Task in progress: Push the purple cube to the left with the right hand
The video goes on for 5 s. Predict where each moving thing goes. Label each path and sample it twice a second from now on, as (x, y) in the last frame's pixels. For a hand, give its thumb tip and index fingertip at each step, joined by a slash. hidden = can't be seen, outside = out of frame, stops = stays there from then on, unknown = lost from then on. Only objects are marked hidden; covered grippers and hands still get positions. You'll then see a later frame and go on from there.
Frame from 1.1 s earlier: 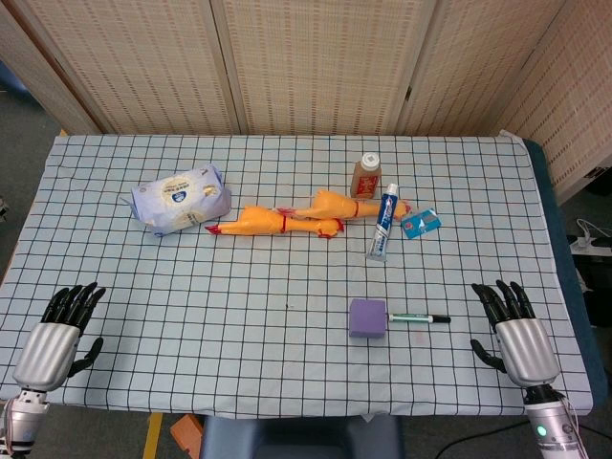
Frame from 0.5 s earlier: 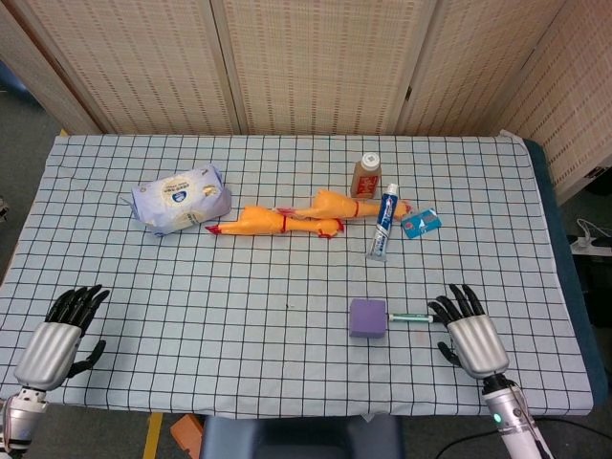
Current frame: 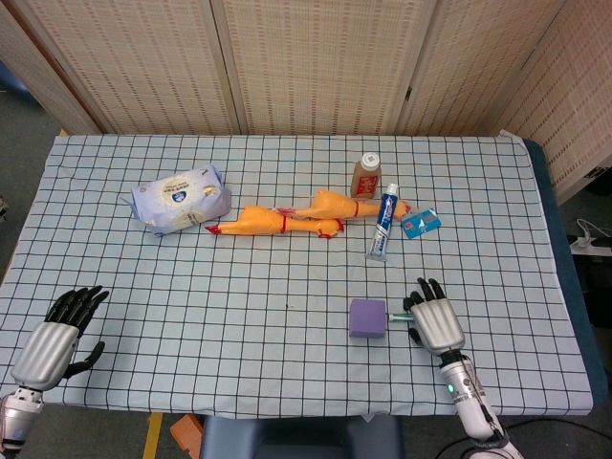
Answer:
purple cube: (367, 318) (367, 318) (367, 318) (367, 318) (367, 318) (342, 317) (306, 316) (272, 319) (246, 322) (220, 324) (197, 328)
green marker with black cap: (419, 318) (419, 318) (421, 322) (425, 319) (419, 319) (391, 316) (355, 313) (321, 316) (294, 316) (268, 317) (248, 320)
left robot hand: (102, 343)/(107, 293) (101, 341)/(106, 290) (100, 340)/(104, 290) (99, 339)/(103, 290) (100, 340)/(105, 290) (99, 339)/(104, 289) (99, 338)/(104, 289) (97, 337)/(102, 288) (95, 337)/(100, 287) (94, 336)/(99, 286) (92, 335)/(96, 284)
right robot hand: (411, 330)/(405, 299) (408, 325)/(401, 299) (408, 326)/(401, 301) (411, 324)/(405, 300) (408, 324)/(400, 300) (378, 322)/(368, 299) (342, 321)/(331, 297) (307, 323)/(296, 299) (281, 323)/(269, 299) (255, 325)/(243, 301) (234, 327)/(222, 304)

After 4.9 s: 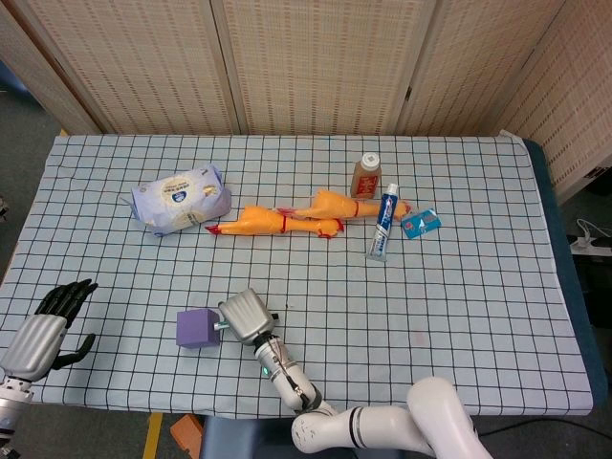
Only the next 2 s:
green marker with black cap: (247, 321) (255, 317) (358, 302) (395, 312) (409, 316)
right robot hand: (232, 328)/(220, 305) (240, 323)/(229, 300) (345, 309)/(335, 284) (388, 321)/(372, 283) (430, 326)/(421, 276)

